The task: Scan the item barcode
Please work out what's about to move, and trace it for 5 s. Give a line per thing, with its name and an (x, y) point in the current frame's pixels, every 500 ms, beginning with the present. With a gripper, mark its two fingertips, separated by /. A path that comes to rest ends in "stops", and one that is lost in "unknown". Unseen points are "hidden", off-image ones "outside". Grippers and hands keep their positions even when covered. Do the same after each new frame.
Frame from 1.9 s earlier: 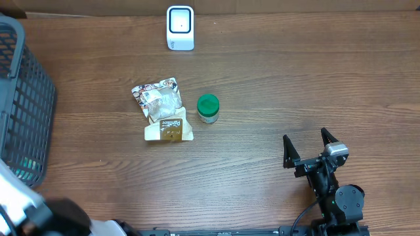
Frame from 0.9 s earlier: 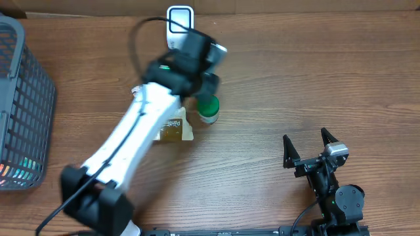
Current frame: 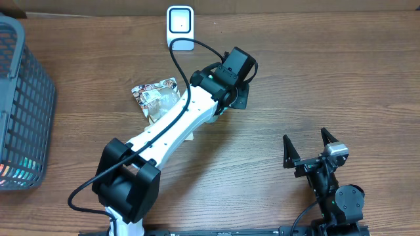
large teal packet: (227, 100) hidden (244, 119) stops
robot's left gripper: (233, 95)/(233, 95) (245, 102)/(245, 103) (241, 100)/(254, 106) (191, 66)/(207, 69) outside/(19, 64) outside outside outside outside outside outside

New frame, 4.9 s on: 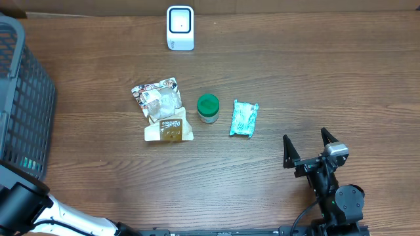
small orange packet: hidden hidden hidden (4, 72) hidden (211, 136) (212, 138) stops
robot's left gripper: outside outside outside (54, 67)/(54, 67) (181, 98)/(181, 98) (213, 125)/(214, 125) (211, 124)/(223, 126) (193, 84)/(207, 85) (57, 76)/(81, 61) outside outside

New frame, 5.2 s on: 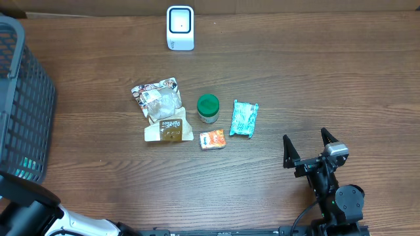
small teal tissue pack: (26, 168) (26, 168) (26, 168) (28, 168) (28, 167) (29, 166) (30, 164) (31, 164) hidden hidden (56, 87)
robot's left gripper: outside (2, 174)/(7, 155) (8, 170)/(15, 150) (14, 160)/(14, 160) outside outside (4, 161)/(10, 139) (19, 168)/(25, 147) (19, 160)/(20, 159) outside outside

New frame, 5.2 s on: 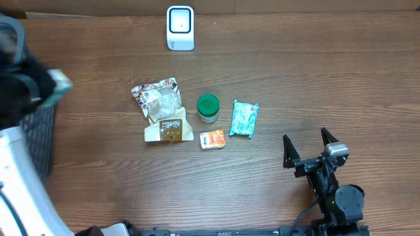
small teal tissue pack: (56, 87) (135, 92) (187, 97) (187, 101) (187, 105) (186, 110) stops
beige and brown snack pouch: (163, 110) (163, 110) (163, 110) (163, 110) (163, 110) (160, 115) (158, 118) stops
robot's left gripper: (63, 78)/(64, 77) (172, 104)/(173, 104) (189, 86)/(190, 86) (189, 85)/(190, 85) (188, 97)/(189, 97) (185, 104)/(185, 104) (183, 103)/(199, 101) (180, 83)/(199, 81) (164, 86)/(186, 83) (124, 87)/(153, 80) (99, 80)/(135, 71)

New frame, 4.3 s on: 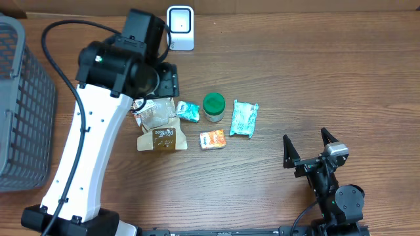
robot's left gripper: (145, 90)/(174, 86) (104, 83)/(138, 73) (96, 79)/(135, 72) stops
robot's right gripper: (287, 137)/(321, 130) (287, 137)/(321, 130) (282, 139)/(314, 129) (283, 133)/(315, 122) (259, 110)/(284, 103) (245, 112)/(259, 115) (231, 118)/(242, 124) (229, 122)/(234, 126) (233, 128)/(238, 132) (253, 116)/(263, 122) (262, 116)/(271, 119)

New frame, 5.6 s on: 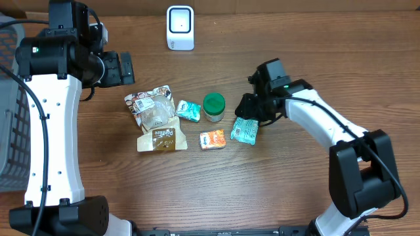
large teal packet: (247, 124) (249, 123) (251, 121) (252, 121) (248, 120) (242, 120) (249, 114) (249, 86) (238, 69) hidden hidden
robot's right gripper: (238, 113)/(246, 114) (245, 111)/(245, 111) (265, 115)/(266, 115) (276, 110)/(286, 115) (261, 125)/(269, 130) (253, 124)/(253, 124) (262, 115)/(262, 115) (272, 85)/(272, 86) (254, 75)/(254, 75) (235, 11)/(235, 11) outside

